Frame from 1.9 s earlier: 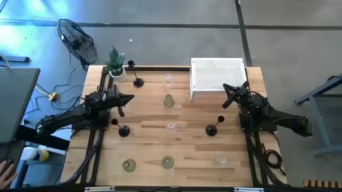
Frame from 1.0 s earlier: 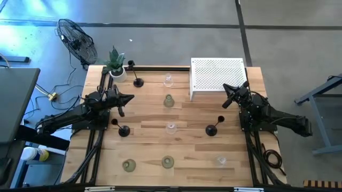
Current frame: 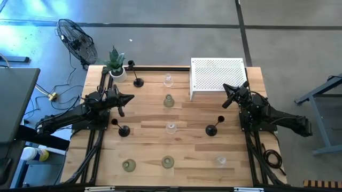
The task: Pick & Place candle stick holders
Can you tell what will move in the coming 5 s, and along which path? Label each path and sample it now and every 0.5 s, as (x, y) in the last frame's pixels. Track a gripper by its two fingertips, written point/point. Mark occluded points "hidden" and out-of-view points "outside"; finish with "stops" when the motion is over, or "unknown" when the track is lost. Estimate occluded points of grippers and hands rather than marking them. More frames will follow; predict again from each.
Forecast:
black candlestick holder: (215, 126) (215, 126) (215, 126) (215, 126) (215, 126) (215, 126) (215, 126) (215, 126) (213, 124) (212, 95) (223, 59)
robot's right gripper: (223, 84)/(224, 84) (223, 84)/(224, 84) (225, 84)/(225, 84) (218, 86)/(218, 86) (223, 102)/(223, 102) (229, 120)/(232, 114) (221, 128)/(225, 123) (215, 122)/(218, 117) (213, 121)/(213, 121) (211, 88)/(211, 88) (227, 46)/(227, 46)

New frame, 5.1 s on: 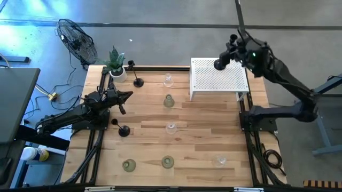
robot's left gripper: (133, 93)/(133, 93) (133, 93)/(133, 93) (133, 92)/(133, 92) (133, 92)/(133, 92) (133, 92)/(133, 92) (131, 91)/(131, 91) (131, 90)/(131, 90) (130, 86)/(130, 86) (135, 76)/(135, 76) (131, 71)/(135, 73) (134, 66)/(138, 69)
robot's right gripper: (226, 44)/(227, 43) (227, 41)/(227, 41) (225, 40)/(225, 40) (225, 41)/(225, 41) (225, 41)/(228, 40) (232, 32)/(238, 30) (226, 51)/(226, 51) (215, 72)/(215, 72) (212, 77)/(212, 77) stops

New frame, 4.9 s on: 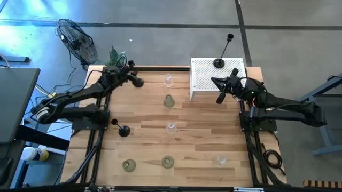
black candlestick holder: (136, 75) (135, 74) (136, 73) (146, 81) (156, 89) (170, 100) (179, 108) (182, 109) stops
robot's left gripper: (133, 67)/(138, 70) (135, 66)/(135, 66) (134, 64)/(135, 65) (135, 62)/(136, 63) (150, 79)/(150, 80) (172, 93)/(172, 94) (183, 102)/(183, 103) (186, 105)/(186, 106) (184, 101)/(184, 107) (169, 96)/(169, 99) (163, 93)/(163, 93)
robot's right gripper: (211, 78)/(211, 78) (211, 78)/(211, 78) (211, 78)/(211, 78) (211, 78)/(211, 78) (211, 78)/(211, 78) (211, 79)/(211, 79) (211, 79)/(211, 79) (211, 79)/(211, 79) (211, 79)/(211, 79) (209, 82)/(209, 82) (195, 101)/(196, 99)

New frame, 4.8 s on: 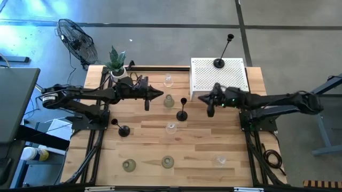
black candlestick holder: (182, 109) (182, 109) (182, 110) (182, 110) (182, 111) (191, 87) (200, 64) (204, 52) stops
robot's right gripper: (197, 98)/(198, 98) (188, 108)/(190, 101) (184, 107)/(186, 100) (179, 106)/(181, 101) (179, 103)/(179, 102) (191, 88)/(191, 87) (201, 51)/(203, 50) (205, 38)/(206, 37) (205, 37)/(206, 37) (204, 38)/(205, 38) (200, 41)/(205, 39)

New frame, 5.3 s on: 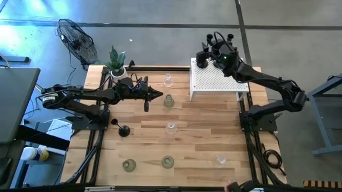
robot's left gripper: (163, 93)/(163, 94) (163, 93)/(163, 94) (163, 93)/(163, 94) (140, 95)/(140, 96) (116, 109)/(116, 110) (109, 120)/(109, 121) (114, 119)/(115, 123) (115, 121)/(115, 126) (118, 120)/(118, 125) (119, 118)/(120, 123) (118, 122)/(119, 127)
robot's right gripper: (203, 43)/(208, 41) (205, 49)/(210, 46) (199, 75)/(199, 74) (200, 85)/(200, 85) stops

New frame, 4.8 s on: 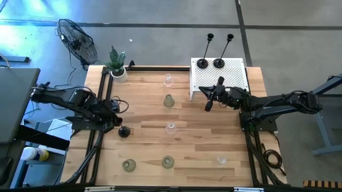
black candlestick holder: (122, 127) (122, 129) (121, 129) (121, 129) (121, 129) (121, 129) (121, 129) (121, 129) (122, 128) (135, 117) (148, 109)
robot's left gripper: (119, 120)/(120, 125) (117, 124)/(118, 128) (111, 121)/(112, 126) (110, 123)/(110, 124) (112, 118)/(114, 126) (115, 118)/(117, 129) (115, 118)/(116, 129) (117, 121)/(117, 128) (116, 122)/(116, 128) (127, 110)/(127, 116) (144, 101)/(144, 106)

